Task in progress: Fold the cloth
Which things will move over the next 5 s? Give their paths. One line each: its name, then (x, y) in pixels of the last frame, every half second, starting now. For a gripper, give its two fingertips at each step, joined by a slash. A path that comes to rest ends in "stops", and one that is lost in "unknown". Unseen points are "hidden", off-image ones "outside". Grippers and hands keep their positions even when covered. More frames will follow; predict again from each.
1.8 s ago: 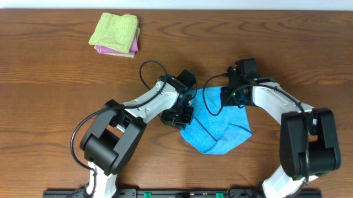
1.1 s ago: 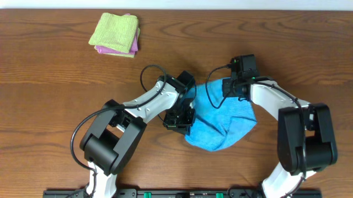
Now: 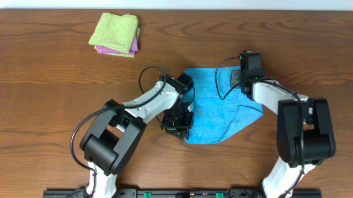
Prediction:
blue cloth: (220, 103) (220, 103) (220, 103) (220, 103) (221, 104) (222, 106) (219, 104) (216, 103) (212, 98) stops
robot's left gripper: (184, 139)/(188, 139) (201, 106)/(213, 107) (200, 99)/(212, 99) (199, 99)/(212, 99) (199, 99)/(212, 99) (199, 99)/(212, 99) (196, 97)/(209, 97) (192, 93)/(206, 93) (189, 89)/(204, 89) (179, 85)/(201, 84) (168, 101)/(193, 103)
robot's right gripper: (241, 76)/(241, 76) (235, 77)/(252, 78) (246, 99)/(262, 101) (239, 112)/(251, 112) (249, 136)/(265, 139) (271, 139)/(294, 146) (244, 96)/(252, 97) (237, 96)/(240, 96) (233, 90)/(237, 90) (220, 92)/(240, 91) (227, 110)/(249, 110)

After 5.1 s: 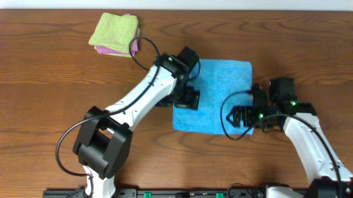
blue cloth: (213, 96) (213, 96) (213, 96) (213, 96) (213, 96) (213, 95) (215, 92) (215, 86) (215, 81) (214, 78) (214, 77)
robot's left gripper: (169, 107)/(193, 110) (170, 117)/(193, 121) (171, 124)/(195, 126) (175, 123)/(198, 125) (183, 124)/(186, 125) (185, 124)/(185, 124) (190, 115)/(190, 115) (188, 110)/(189, 110) (193, 96)/(194, 96) (188, 84)/(190, 84) (188, 83)/(190, 83)
robot's right gripper: (228, 120)/(250, 122) (237, 127)/(258, 133) (236, 129)/(257, 135) (240, 128)/(253, 132) (246, 131)/(248, 131) (247, 130)/(247, 130) (250, 121)/(250, 121) (249, 107)/(249, 107) (253, 95)/(253, 95) (249, 88)/(249, 88) (251, 82)/(251, 82)

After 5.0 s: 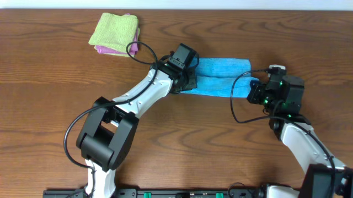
robot's left gripper: (188, 83)/(190, 83) (187, 72)/(189, 72) (180, 65)/(183, 64) (181, 72)/(187, 70) (182, 76)/(196, 70) (181, 81)/(192, 70) (185, 76)/(195, 64) (187, 78)/(196, 66) (193, 84)/(202, 73) (194, 80)/(205, 70) (178, 84)/(199, 76)
robot's right gripper: (251, 82)/(251, 82) (247, 72)/(247, 72) (247, 70)/(247, 70) (237, 66)/(259, 69) (236, 71)/(255, 83) (239, 61)/(248, 81) (233, 61)/(241, 78) (238, 65)/(240, 67) (241, 60)/(242, 61) (240, 60)/(241, 61) (239, 60)/(239, 61)

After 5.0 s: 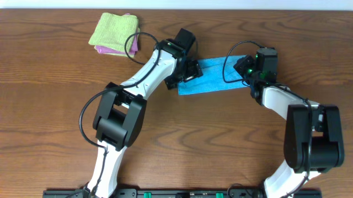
robot's left gripper: (178, 84)/(199, 76) (179, 82)/(200, 75) (183, 85)/(203, 77) (187, 82)/(201, 74) (185, 73)/(199, 63) (179, 64)/(192, 52) (188, 81)/(202, 68) (183, 85)/(197, 73) (176, 80)/(190, 67) (183, 82)/(198, 70) (182, 80)/(200, 72)
robot's right gripper: (239, 60)/(239, 61) (239, 60)/(239, 60) (239, 60)/(239, 60) (239, 60)/(239, 60) (239, 56)/(242, 59) (233, 50)/(247, 65) (226, 75)/(247, 77) (221, 83)/(242, 84) (221, 87)/(243, 89) (234, 90)/(258, 92) (236, 91)/(258, 95)

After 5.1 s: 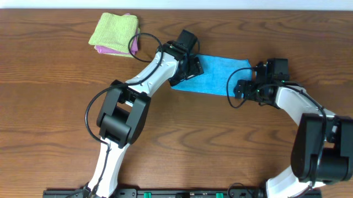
blue cloth: (212, 75) (213, 76) (213, 78) (212, 79) (210, 79) (208, 80) (202, 78) (198, 77) (196, 77) (193, 77) (185, 77)
robot's left gripper: (179, 80)/(198, 73) (182, 86)/(202, 81) (180, 90)/(200, 85) (179, 90)/(198, 86) (178, 90)/(198, 85) (178, 90)/(198, 85) (172, 89)/(190, 84) (171, 83)/(189, 75) (168, 77)/(190, 70) (139, 69)/(162, 62) (130, 68)/(153, 61)
robot's right gripper: (234, 90)/(256, 94) (231, 88)/(252, 93) (239, 91)/(246, 93) (247, 92)/(247, 92) (247, 91)/(247, 91) (232, 88)/(232, 88) (227, 88)/(227, 88) (225, 87)/(225, 87) (225, 87)/(225, 87) (219, 85)/(219, 85) (200, 82)/(200, 82)

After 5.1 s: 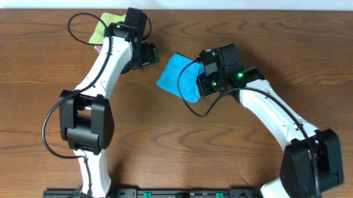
robot's left gripper: (129, 68)/(153, 61) (129, 67)/(152, 61) (120, 65)/(143, 56) (117, 65)/(140, 56) (117, 63)/(140, 55) (122, 65)/(145, 57) (135, 72)/(157, 67) (158, 85)/(179, 79) (155, 84)/(173, 78) (163, 82)/(174, 78) (158, 82)/(169, 78)
robot's right gripper: (197, 83)/(197, 83) (191, 84)/(191, 84) (179, 86)/(179, 86) (180, 74)/(180, 74) (167, 76)/(177, 72) (164, 78)/(188, 69) (190, 87)/(215, 87) (202, 79)/(226, 82) (213, 78)/(235, 83) stops

